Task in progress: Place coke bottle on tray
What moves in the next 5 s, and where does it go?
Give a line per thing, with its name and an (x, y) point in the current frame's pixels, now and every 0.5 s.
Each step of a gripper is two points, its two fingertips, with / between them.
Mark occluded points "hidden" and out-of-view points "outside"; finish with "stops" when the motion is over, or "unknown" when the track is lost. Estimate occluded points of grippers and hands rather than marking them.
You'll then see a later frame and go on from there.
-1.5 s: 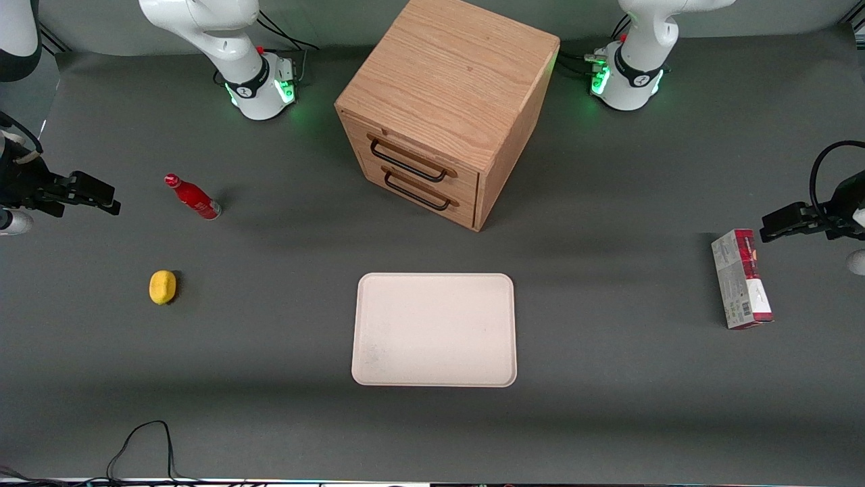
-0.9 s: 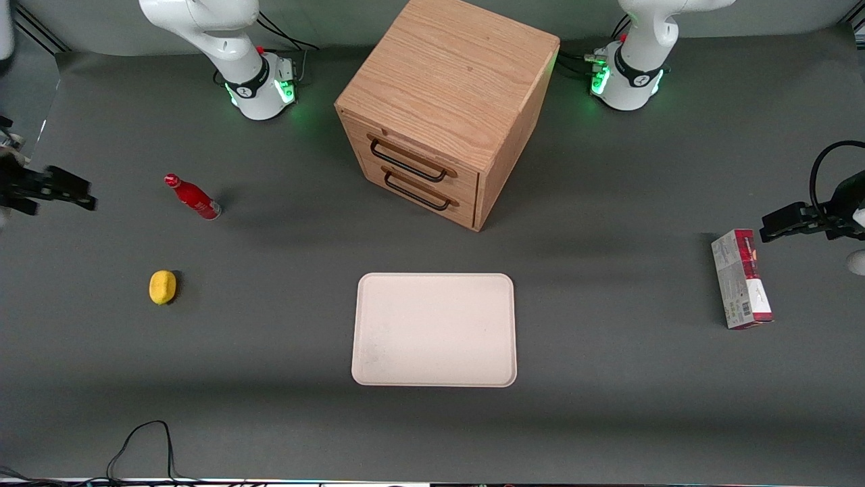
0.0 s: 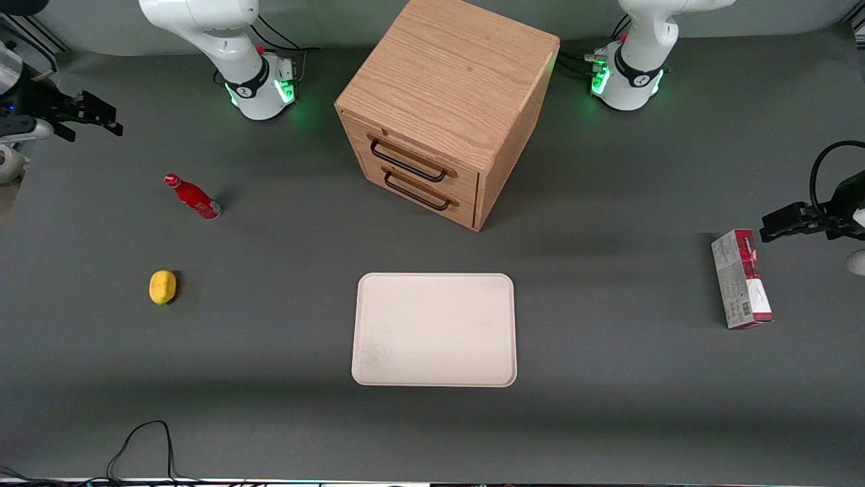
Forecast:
red coke bottle: (195, 198) (195, 198) (195, 198) (195, 198) (195, 198) (195, 198) (195, 198) (184, 197) (128, 183) (87, 176) (129, 216)
gripper: (78, 139)/(122, 133) (98, 143)/(140, 138) (123, 176)/(161, 171) (148, 186)/(184, 182) (160, 186)/(193, 182) (161, 187)/(195, 184) (172, 188)/(189, 186) (169, 188)/(181, 186) (97, 174)/(112, 173) (22, 140)/(41, 138) (96, 212)/(114, 208)

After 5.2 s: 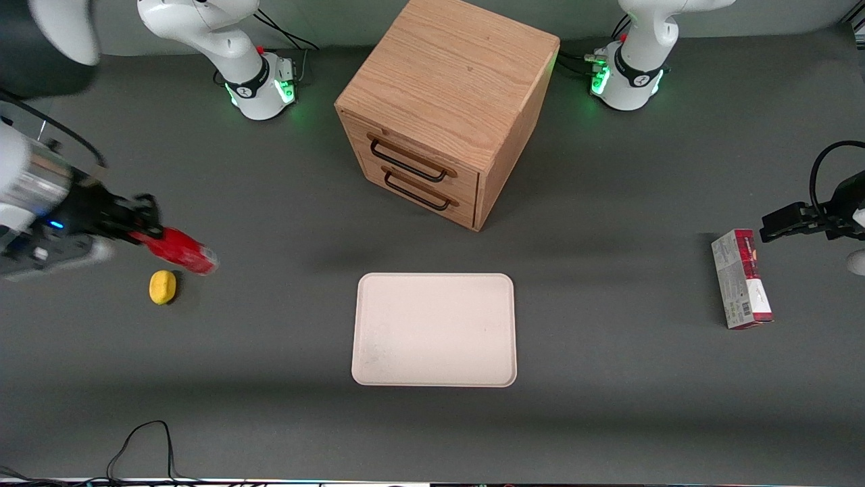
red coke bottle: (176, 248) (296, 263) (354, 272) (363, 315) (367, 331) (370, 341) stops
gripper: (155, 244)/(174, 240) (277, 258)/(295, 251) (337, 260)/(353, 252) (345, 304)/(360, 296) (356, 332)/(370, 325) (359, 336)/(372, 329) (353, 342)/(380, 329) (337, 341)/(379, 320) (260, 285)/(312, 266) (110, 251)/(164, 246) (75, 230)/(127, 228)

